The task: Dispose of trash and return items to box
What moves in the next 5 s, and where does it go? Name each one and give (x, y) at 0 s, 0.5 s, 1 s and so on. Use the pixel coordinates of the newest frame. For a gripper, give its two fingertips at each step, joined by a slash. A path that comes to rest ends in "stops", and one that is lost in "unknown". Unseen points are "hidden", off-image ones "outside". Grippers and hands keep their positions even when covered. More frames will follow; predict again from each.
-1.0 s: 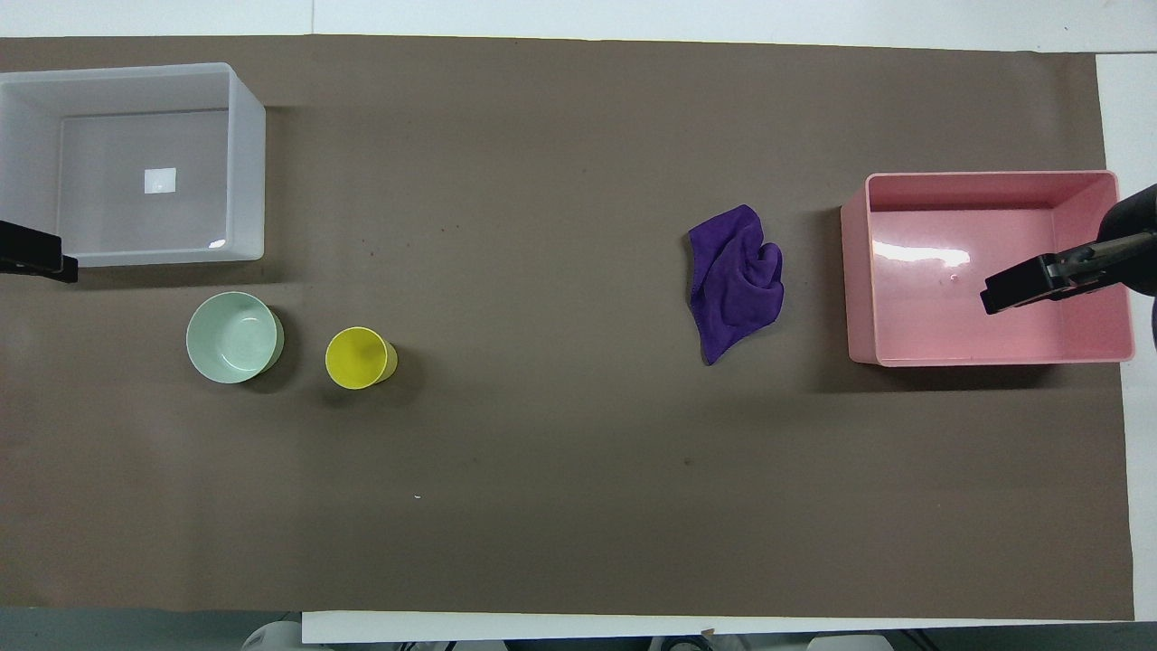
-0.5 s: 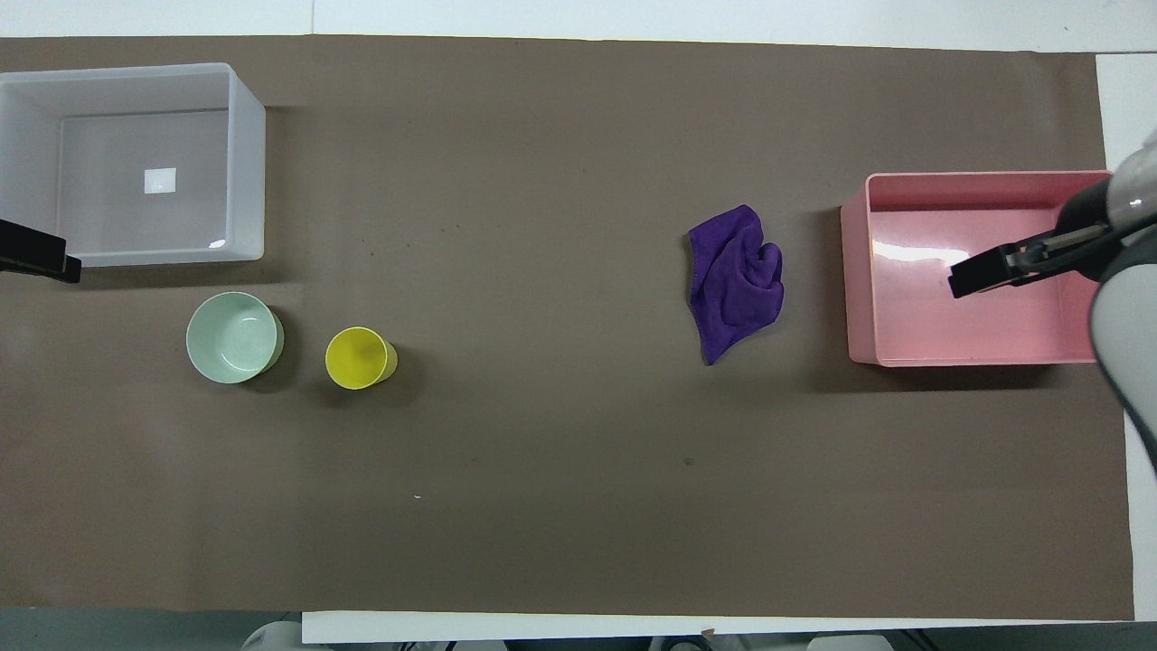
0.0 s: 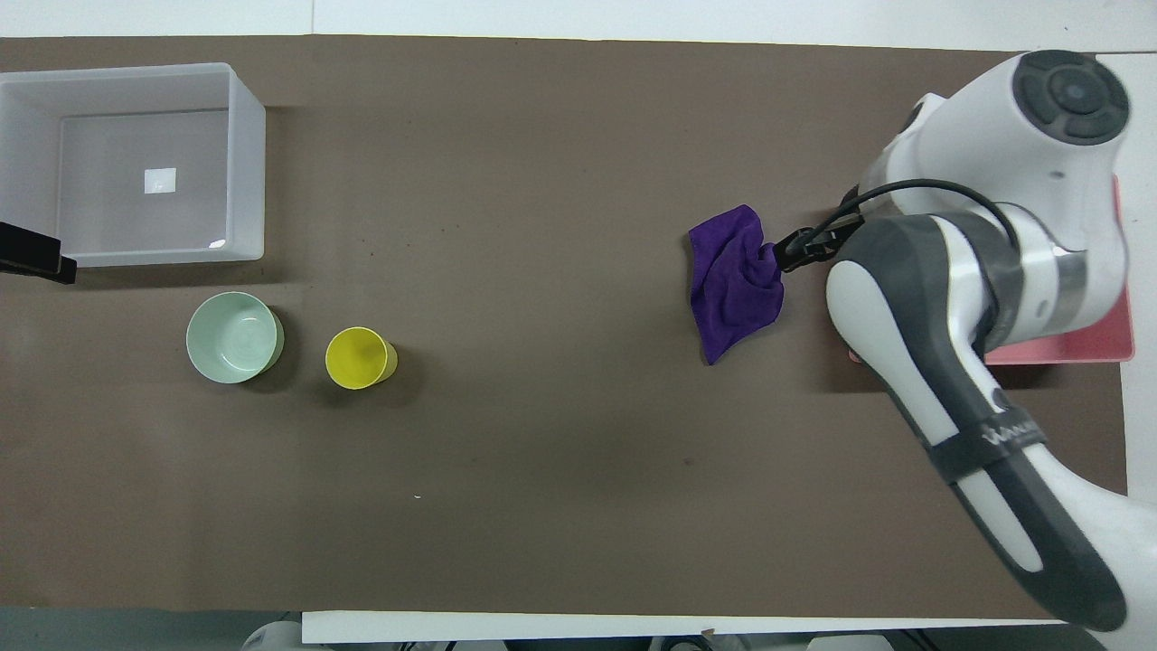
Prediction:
purple cloth: (736, 282) (736, 282) (737, 278) (789, 264) (903, 256) (961, 274) (927, 286) stops
mint green bowl: (235, 336) (235, 336) (235, 336) (235, 336) (238, 339) (235, 346) (198, 334) (123, 199) (156, 143) (172, 160) (175, 165)
robot's left gripper: (62, 272)/outside (62, 272)/outside (104, 264)/(12, 278) (236, 341)/(164, 354) (238, 353)/(193, 360) (212, 354)/(207, 354) (149, 346)/(146, 346) (83, 215)/(80, 216) (128, 165)/(126, 166) (150, 170)/(117, 184) (82, 162)/(8, 192)
robot's right gripper: (857, 243)/(787, 262) (780, 252)/(719, 268) (756, 267)/(730, 273) (792, 242)/(786, 243) (939, 233)/(932, 234) (976, 257)/(970, 257) (947, 275)/(932, 275) (983, 262)/(915, 267) (967, 263)/(891, 275) (1009, 273)/(924, 286) (1061, 298)/(967, 312)

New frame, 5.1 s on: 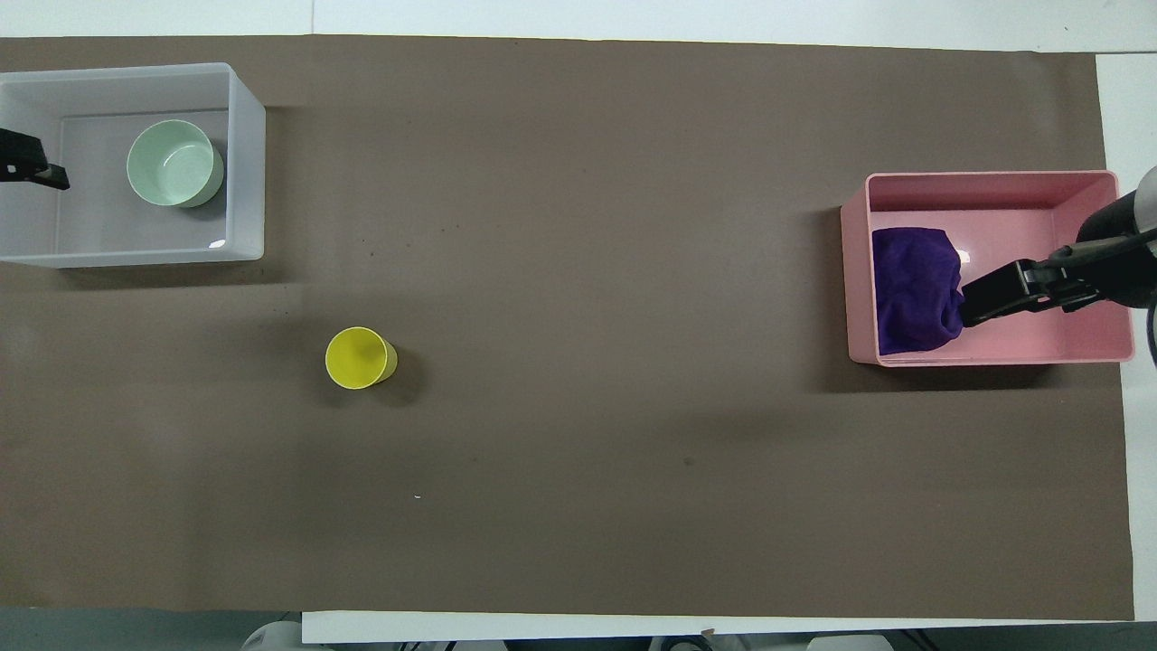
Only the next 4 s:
yellow cup: (360, 358) (360, 358) (360, 358) (360, 358) (351, 342) (297, 286) (132, 165) (158, 147) (168, 163)
robot's left gripper: (56, 179)/outside (203, 262)/(121, 285) (325, 341)/(254, 355) (352, 349)/(287, 360) (343, 351)/(321, 355) (254, 276)/(251, 277) (88, 171)/(85, 173) (129, 159)/(127, 160) (151, 162)/(118, 178)

